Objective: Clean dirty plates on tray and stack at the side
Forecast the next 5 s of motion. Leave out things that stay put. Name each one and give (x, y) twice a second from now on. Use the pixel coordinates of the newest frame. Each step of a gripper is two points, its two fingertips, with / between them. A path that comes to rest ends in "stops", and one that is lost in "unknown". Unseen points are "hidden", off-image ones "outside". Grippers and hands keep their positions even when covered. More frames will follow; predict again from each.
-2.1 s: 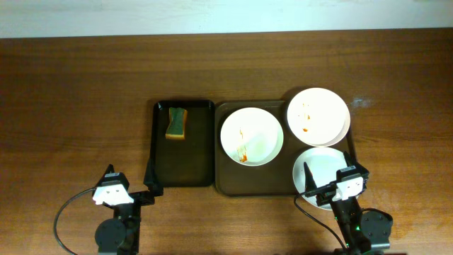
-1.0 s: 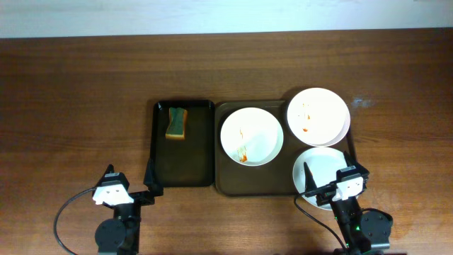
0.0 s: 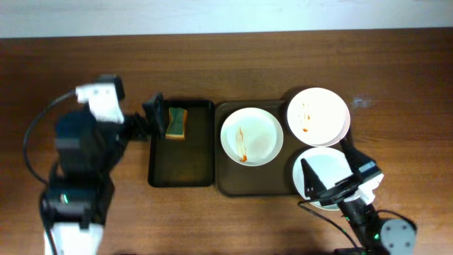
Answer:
green and yellow sponge: (176, 123) (176, 123) (176, 123) (176, 123) (176, 123) (177, 123) (179, 122) (180, 122) (171, 123) (165, 124) (178, 123)
cream white plate: (252, 137) (252, 137) (252, 137) (251, 137) (251, 142) (251, 149) stops
robot's left gripper: (118, 94)/(158, 94) (124, 85)/(163, 86) (142, 106)/(175, 108) (141, 106)/(174, 108) (141, 107)/(174, 108) (157, 121)/(177, 125) (181, 106)/(198, 111) (174, 118)/(189, 121) (161, 124)/(161, 124) (173, 129)/(173, 129) (180, 121)/(181, 121)
robot's right gripper: (305, 157)/(340, 139) (271, 115)/(297, 112) (272, 139)/(284, 141) (276, 140)/(283, 141) (280, 151)/(281, 151) (281, 153)/(281, 153) (281, 153)/(281, 153) (278, 152)/(278, 152) (278, 152)/(278, 152) (278, 151)/(278, 151) (272, 153)/(282, 153)

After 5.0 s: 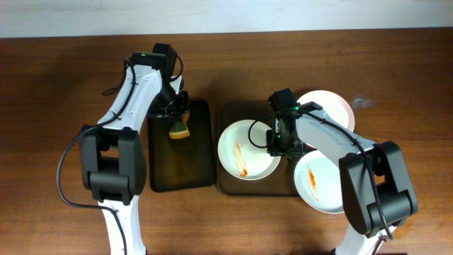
green and yellow sponge: (178, 123) (182, 128) (188, 129) hidden hidden hidden hidden hidden (182, 127) stops
robot's left gripper: (180, 121)/(181, 121) (203, 128)/(205, 128) (222, 129)/(222, 129) (222, 146)/(222, 146) (220, 150)/(220, 150) (222, 132)/(222, 132) (217, 130)/(217, 130) (205, 126)/(205, 126) (176, 112)/(190, 115) (175, 130)/(188, 133) (183, 133)/(183, 133)
robot's right gripper: (272, 153)/(282, 153) (272, 153)/(282, 153) (272, 153)/(282, 153) (272, 153)/(281, 153) (272, 153)/(281, 153) (272, 153)/(281, 153) (272, 153)/(281, 153) (273, 156)/(283, 156) (273, 156)/(293, 154) (282, 152)/(303, 152) (283, 152)/(301, 152)

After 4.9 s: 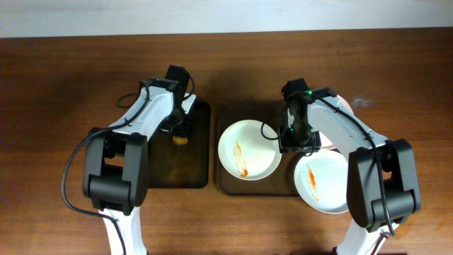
green and yellow sponge: (181, 130) (178, 113) (187, 111) (214, 131) (242, 150) (246, 145) (242, 131) (232, 114) (206, 108) (224, 127) (252, 139)
cream white plate: (249, 149) (249, 149) (250, 150) (250, 149) (250, 147) (251, 146) (253, 146) (252, 148) (249, 149) (247, 140) (261, 136)
robot's left gripper: (183, 134)/(183, 134) (181, 116)/(181, 116) (189, 113)/(189, 113) (233, 135)/(233, 135) (251, 164)/(251, 164) (235, 152)/(235, 152) (236, 144)/(236, 144) (246, 146)/(246, 146) (208, 110)/(208, 110) (226, 130)/(226, 130) (254, 140)/(254, 140)
robot's right gripper: (283, 152)/(302, 152) (279, 148)/(292, 148) (278, 151)/(278, 151) (278, 153)/(278, 153) (278, 153)/(278, 153) (280, 152)/(280, 152) (281, 150)/(281, 150) (281, 152)/(281, 152) (267, 153)/(277, 153) (275, 153)/(275, 153) (289, 148)/(289, 148)

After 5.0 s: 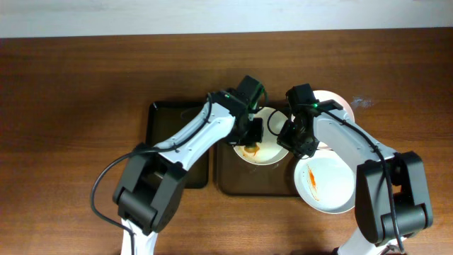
green and yellow sponge: (252, 139) (263, 147) (232, 109) (226, 105) (229, 129) (228, 145) (205, 104) (163, 88) (163, 89) (185, 88) (197, 88)
cream white plate: (261, 136) (263, 132) (251, 130) (248, 135) (249, 140) (251, 144) (251, 144) (268, 145) (277, 132) (303, 124) (361, 132)
robot's left gripper: (254, 140)/(254, 140) (259, 151)/(259, 151) (230, 110)/(230, 110) (221, 102)/(221, 102) (231, 140)/(231, 140) (234, 163)/(234, 163) (236, 124)/(236, 124) (165, 88)/(165, 88) (165, 89)/(165, 89) (185, 88)/(185, 88) (208, 91)/(208, 91)
robot's right gripper: (289, 148)/(289, 148) (289, 148)/(289, 148) (285, 146)/(289, 148) (268, 139)/(276, 141) (278, 148)/(278, 149) (278, 151)/(278, 151) (278, 149)/(278, 150) (299, 146)/(299, 146) (306, 138)/(306, 138) (333, 131)/(333, 131) (418, 156)/(418, 156)

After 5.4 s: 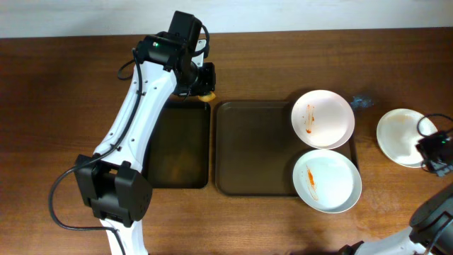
green and yellow sponge: (206, 89) (208, 84) (210, 79) (210, 78) (210, 81) (209, 83) stops
pale pink plate: (323, 120) (323, 119) (323, 119) (323, 119) (321, 112) (321, 106) (321, 106) (321, 106) (321, 106) (321, 106) (318, 125)
pale blue plate: (328, 181) (327, 181) (326, 181) (326, 181) (319, 174) (312, 166) (311, 164) (302, 162) (266, 154) (249, 150) (248, 150)
robot's left gripper: (208, 88)/(208, 88) (210, 86)/(210, 86) (211, 80)/(211, 80) (211, 78)/(211, 78) (210, 80)/(210, 80) stops
robot's right gripper: (421, 151)/(427, 161) (367, 155)/(379, 163) (350, 193)/(358, 200) (304, 170)/(314, 172) (284, 174)/(284, 174) (250, 158)/(259, 160) (346, 161)/(359, 166) (338, 173)/(351, 178) (293, 162)/(307, 162) (302, 119)/(315, 121) (315, 148)/(327, 151)

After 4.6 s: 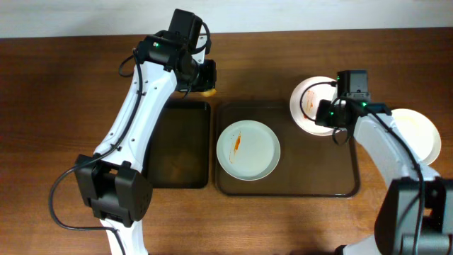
green and yellow sponge: (208, 84) (208, 84) (209, 86) (211, 88) (225, 120) (237, 146) (240, 159) (241, 144) (239, 152) (229, 149) (239, 140)
pale pink plate: (321, 106) (318, 129) (317, 139) stops
robot's left gripper: (209, 83)/(209, 83) (208, 83)/(208, 83) (212, 87)/(212, 87) (212, 88)/(212, 88) (228, 125)/(228, 125) (239, 153)/(239, 153) (228, 164)/(228, 164) (248, 151)/(248, 151) (234, 159)/(234, 159) (230, 154)/(230, 154) (237, 141)/(237, 141)
robot's right gripper: (319, 115)/(332, 118) (315, 155)/(328, 157) (268, 141)/(280, 143) (274, 157)/(279, 157) (278, 159)/(278, 159) stops

